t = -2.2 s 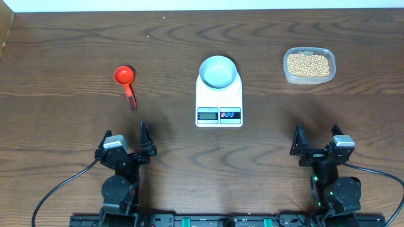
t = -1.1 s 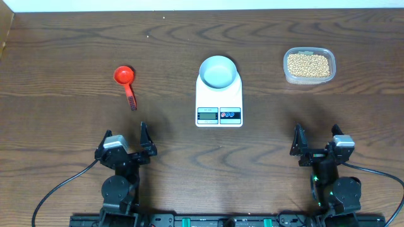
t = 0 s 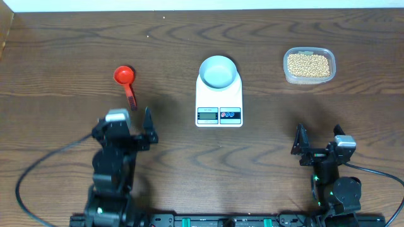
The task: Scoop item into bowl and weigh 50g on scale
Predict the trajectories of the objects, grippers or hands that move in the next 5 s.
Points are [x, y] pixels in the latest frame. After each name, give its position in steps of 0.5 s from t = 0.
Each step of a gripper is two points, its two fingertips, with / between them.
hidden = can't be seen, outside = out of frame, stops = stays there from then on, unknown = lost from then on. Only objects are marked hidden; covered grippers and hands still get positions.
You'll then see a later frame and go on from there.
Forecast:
robot's left gripper: [113, 111]/[148, 109] [121, 79]/[155, 80] [106, 71]/[136, 67] [105, 59]/[134, 59] [105, 61]/[134, 60] [92, 48]/[122, 45] [98, 61]/[119, 55] [108, 77]/[123, 72] [111, 79]/[123, 75] [114, 78]/[121, 76] [117, 77]/[118, 76]
robot's right gripper: [300, 125]/[334, 127] [298, 127]/[332, 127] [299, 117]/[336, 116] [288, 93]/[324, 88] [278, 86]/[311, 79] [275, 87]/[307, 78] [274, 89]/[305, 81] [269, 92]/[298, 86] stops

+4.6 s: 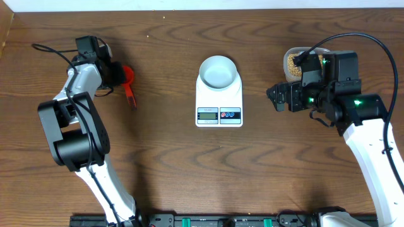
red measuring scoop: [126, 83] [128, 81] [123, 61] [152, 61] [181, 62] [205, 63] [206, 66] [207, 68] [209, 69] [212, 70] [228, 66]
robot's left gripper: [115, 78]/[120, 76] [117, 76]/[118, 75] [110, 59]/[111, 58] [143, 60]/[144, 59] [184, 67]/[184, 66] [196, 71]/[196, 70] [197, 73]/[197, 72] [197, 75]/[197, 74] [199, 77]/[199, 76] [200, 77]/[200, 76] [195, 89]/[205, 64]
robot's right gripper: [268, 92]/[297, 87] [268, 92]/[297, 87] [265, 75]/[292, 74] [228, 60]/[248, 56] [224, 61]/[236, 61] [215, 70]/[224, 71] [216, 72]/[221, 73] [217, 72]/[220, 73] [217, 72]/[220, 73] [219, 73]/[219, 73] [226, 73]/[226, 73]

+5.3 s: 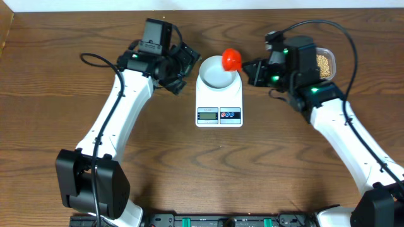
red measuring scoop: [239, 62] [283, 54] [310, 56] [320, 61] [337, 65] [332, 69] stops
robot's left gripper: [186, 79]/[199, 57] [188, 60]/[209, 52] [197, 63]/[218, 60] [199, 67]/[220, 63] [198, 62]/[219, 58] [198, 62]/[219, 57] [197, 62]/[218, 57] [203, 70]/[222, 67] [225, 95]/[242, 96] [228, 102]/[245, 103] [225, 109]/[245, 110]
robot's right gripper: [244, 65]/[244, 65] [290, 53]/[290, 53] [316, 60]/[316, 60] [326, 64]/[326, 64] [342, 67]/[342, 67] [337, 70]/[337, 70] stops

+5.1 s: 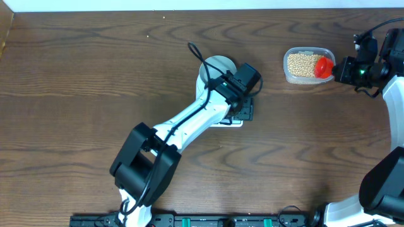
robot's left gripper: [226, 111]/[247, 113] [231, 113]/[251, 118] [228, 113]/[247, 119] [227, 113]/[246, 118] [225, 114]/[244, 120] [225, 114]/[244, 119] [226, 112]/[246, 118] [226, 113]/[245, 119] [226, 114]/[245, 120] [226, 115]/[246, 121] [216, 73]/[242, 77]

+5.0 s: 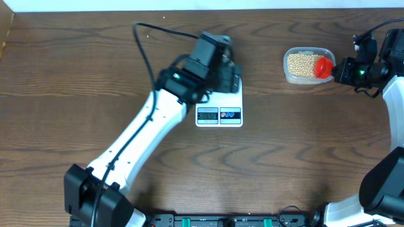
robot's left gripper: [212, 72]/[238, 75] [184, 64]/[209, 61] [185, 68]/[210, 63] [185, 71]/[210, 66] [184, 87]/[210, 92] [183, 94]/[209, 106] [183, 95]/[209, 112] [183, 95]/[209, 112] [181, 93]/[208, 111] [181, 105]/[207, 122] [184, 105]/[209, 123]

